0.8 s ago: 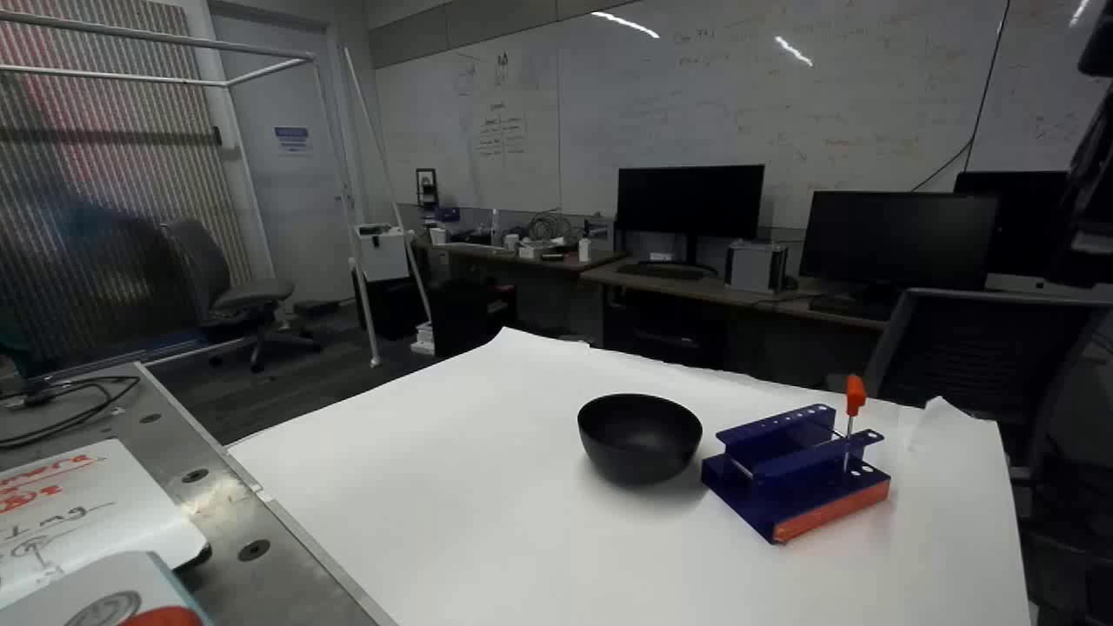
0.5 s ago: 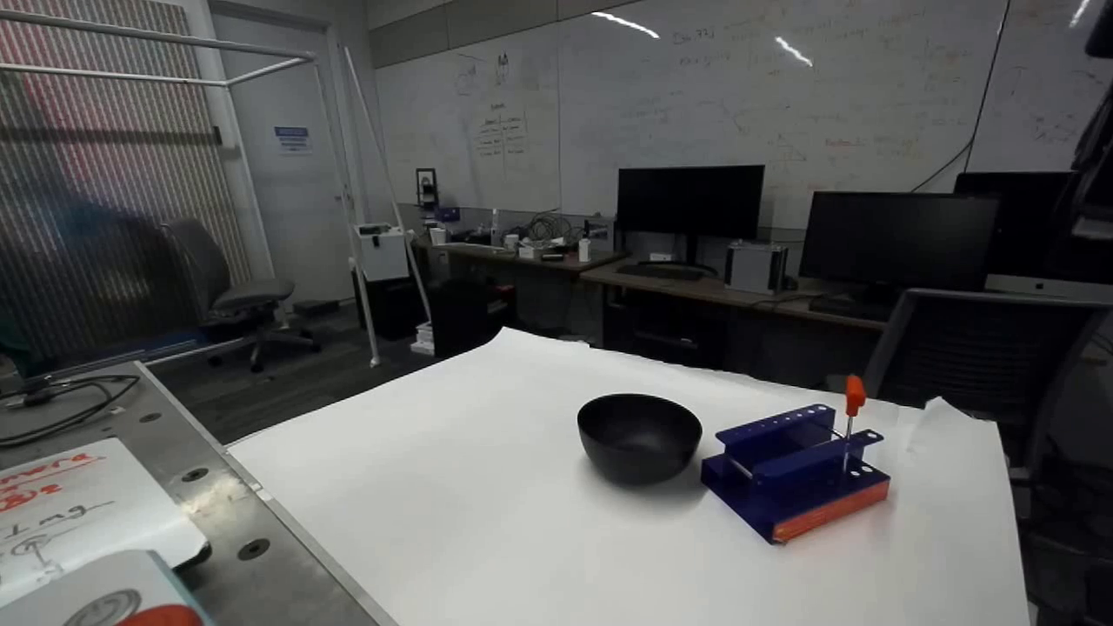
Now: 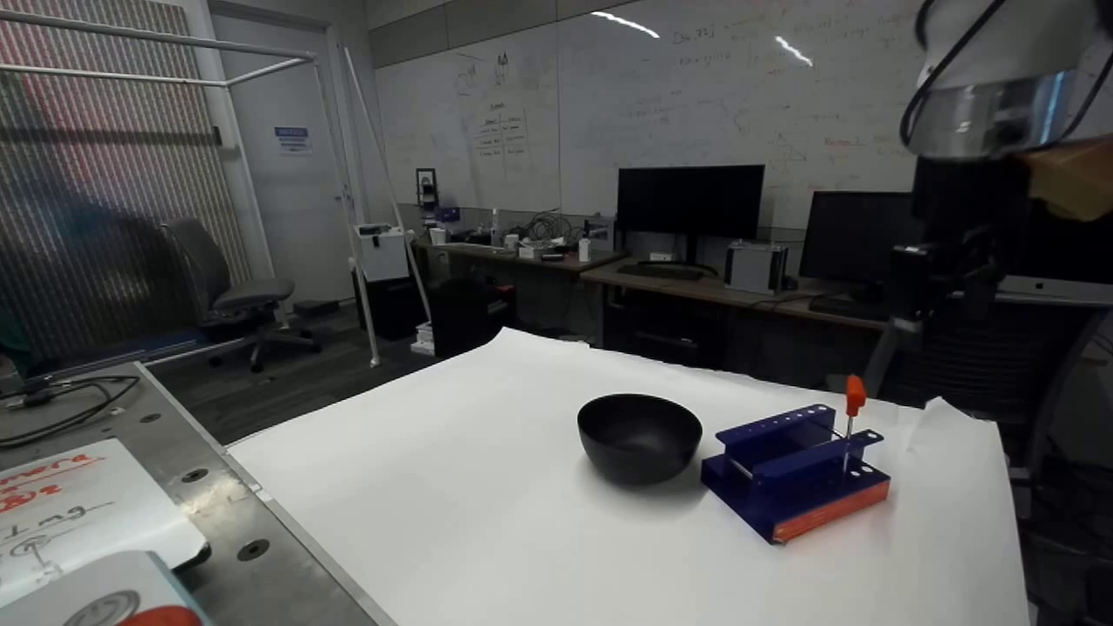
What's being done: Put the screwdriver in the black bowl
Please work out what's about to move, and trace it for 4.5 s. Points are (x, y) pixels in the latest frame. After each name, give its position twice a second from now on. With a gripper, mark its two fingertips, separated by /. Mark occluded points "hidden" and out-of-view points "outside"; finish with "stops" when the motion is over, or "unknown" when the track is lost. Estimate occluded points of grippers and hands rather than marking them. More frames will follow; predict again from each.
orange-handled screwdriver: (850, 424) (850, 424) (850, 424) (853, 394) (821, 316) (736, 313) (642, 368) (638, 400) (645, 419) (657, 428)
gripper: (970, 318)/(913, 351) (919, 379)/(845, 394) (870, 404)/(828, 408) (853, 385)/(836, 386) (859, 270)/(841, 270) (751, 263)/(737, 258) (659, 356)/(646, 349) (662, 392)/(650, 386) (665, 409)/(650, 402) (689, 417)/(646, 399)

